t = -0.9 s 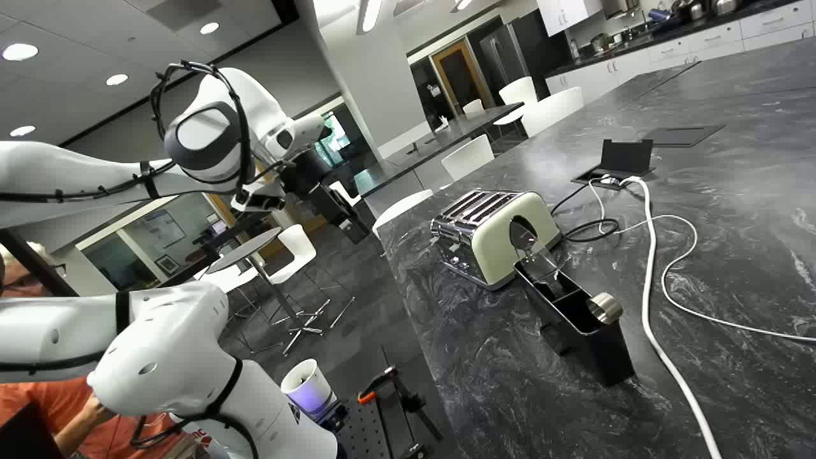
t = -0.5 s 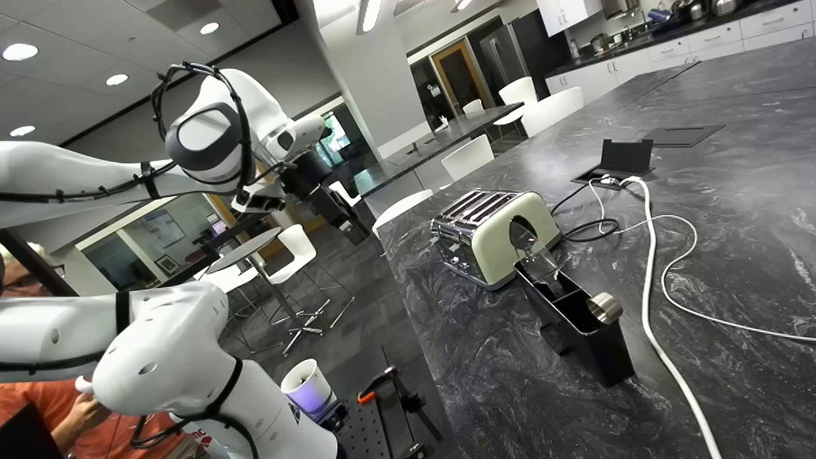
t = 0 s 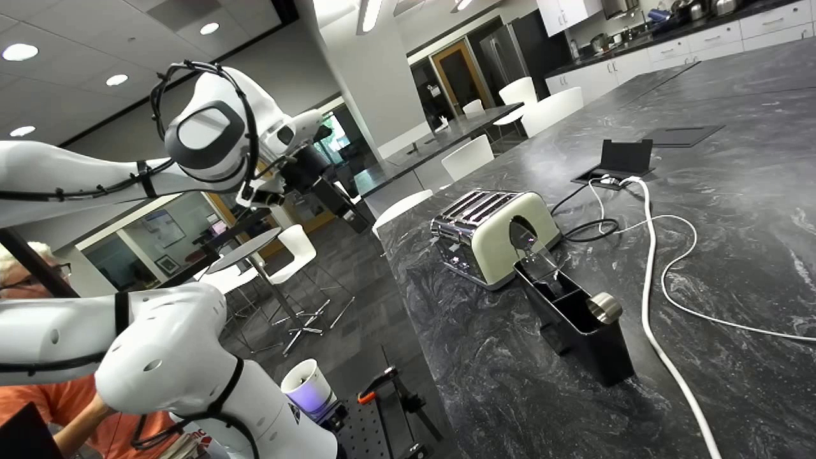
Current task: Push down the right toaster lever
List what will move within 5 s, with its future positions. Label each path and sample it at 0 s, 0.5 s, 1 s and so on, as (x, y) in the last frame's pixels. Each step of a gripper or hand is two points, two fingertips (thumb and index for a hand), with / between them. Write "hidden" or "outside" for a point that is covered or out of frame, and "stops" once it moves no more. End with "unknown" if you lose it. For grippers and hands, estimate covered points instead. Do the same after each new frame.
toaster lever: (456, 246) (456, 246) (456, 246) (456, 246) (456, 246) (456, 246) (456, 246) (456, 247) (458, 250) (461, 256) (465, 264)
human hand: (102, 391)/(116, 403) (140, 394)/(153, 403) (159, 403)/(171, 411) (169, 411)/(180, 419) (175, 419)/(185, 426) (179, 424)/(189, 432) (182, 425)/(192, 433) (185, 427)/(195, 434) (189, 429)/(199, 437) (192, 433)/(202, 441) (195, 437)/(204, 448)
gripper: (366, 228)/(367, 226) (375, 193)/(363, 197) (403, 208)/(391, 211) (418, 222)/(415, 222) (430, 232)/(430, 232) (441, 243)/(441, 243) (448, 243)/(448, 243) (454, 245)/(453, 245) (457, 250)/(457, 250) (459, 254)/(459, 254) (463, 262)/(463, 262)

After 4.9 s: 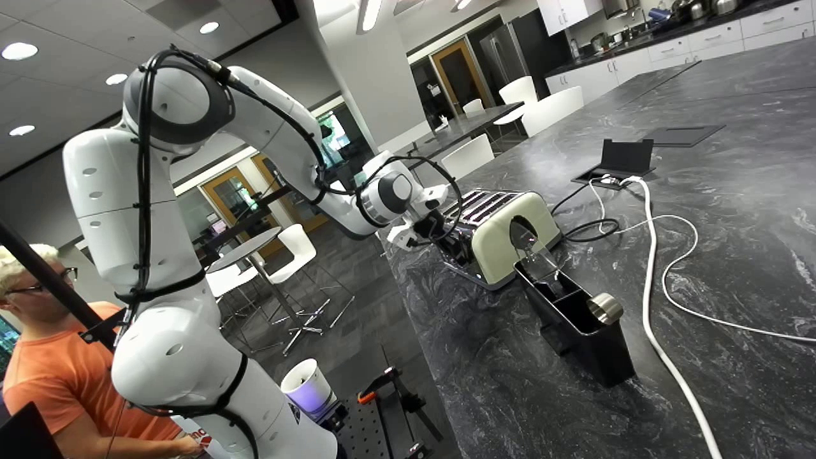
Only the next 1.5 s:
human hand: (195, 437)/(204, 448) (191, 435)/(201, 445) (139, 403)/(157, 410) (105, 385)/(120, 397)
gripper: (463, 262)/(463, 262) (463, 263)/(463, 263) (459, 248)/(459, 248) (428, 221)/(428, 221)

